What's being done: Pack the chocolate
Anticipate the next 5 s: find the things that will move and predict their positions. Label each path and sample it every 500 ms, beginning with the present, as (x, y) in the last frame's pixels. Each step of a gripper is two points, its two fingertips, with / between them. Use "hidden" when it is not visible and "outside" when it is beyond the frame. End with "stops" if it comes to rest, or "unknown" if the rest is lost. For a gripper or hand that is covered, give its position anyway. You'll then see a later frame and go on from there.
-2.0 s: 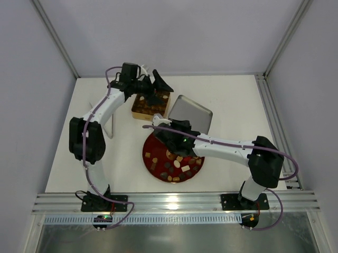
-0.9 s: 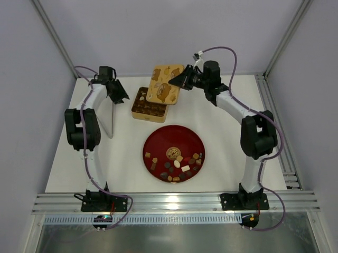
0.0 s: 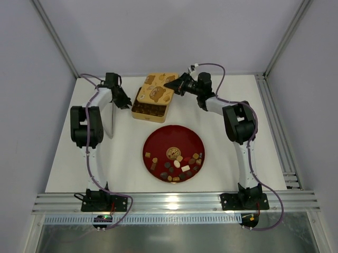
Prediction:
yellow bear-print tin lid: (158, 89) (157, 93) (158, 98) stops
robot's left gripper: (130, 108)/(132, 106) (135, 113)/(137, 112) (135, 111)/(137, 110) (135, 111)/(137, 109) (135, 111)/(137, 109) (136, 110)/(137, 109) (136, 109)/(137, 108) (136, 110)/(138, 108) (136, 108)/(138, 107) (137, 107)/(139, 105) (138, 105)/(140, 104)
robot's right gripper: (164, 87)/(164, 87) (163, 91)/(163, 92) (164, 95)/(164, 96) (166, 97)/(168, 100) (167, 100)/(170, 104) (168, 99)/(171, 103) (168, 97)/(172, 101) (170, 101)/(174, 105) (171, 98)/(176, 101) stops

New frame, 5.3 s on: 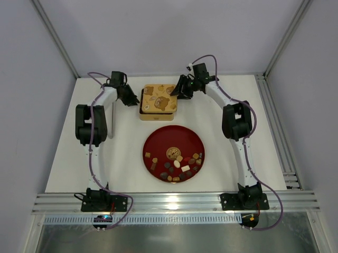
robot's left gripper: (138, 104)/(140, 103) (139, 105)/(140, 103) (139, 105)/(140, 104) (139, 109)/(140, 108) (139, 110)/(140, 109) (141, 111)/(142, 110) (140, 110)/(142, 108) (133, 108)/(137, 104) (135, 101)/(141, 95) (139, 101)/(144, 94) (140, 99)/(145, 93)
robot's right gripper: (170, 96)/(176, 99) (169, 100)/(174, 102) (168, 100)/(174, 102) (167, 103)/(173, 105) (165, 105)/(173, 106) (165, 105)/(175, 106) (164, 106)/(176, 106) (165, 106)/(178, 105) (167, 105)/(179, 105) (166, 104)/(178, 105) (167, 101)/(179, 103)

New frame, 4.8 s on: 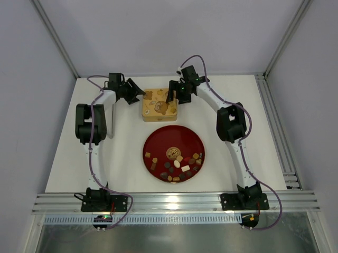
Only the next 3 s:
robot's left gripper: (140, 100)/(145, 94) (141, 99)/(146, 94) (143, 99)/(148, 94) (141, 101)/(147, 95) (135, 97)/(144, 91) (124, 108)/(134, 103) (118, 122)/(130, 118)
robot's right gripper: (167, 103)/(178, 104) (168, 98)/(178, 101) (172, 96)/(176, 97) (172, 97)/(180, 99) (178, 92)/(188, 94) (197, 96)/(211, 98) (212, 114)/(227, 116)

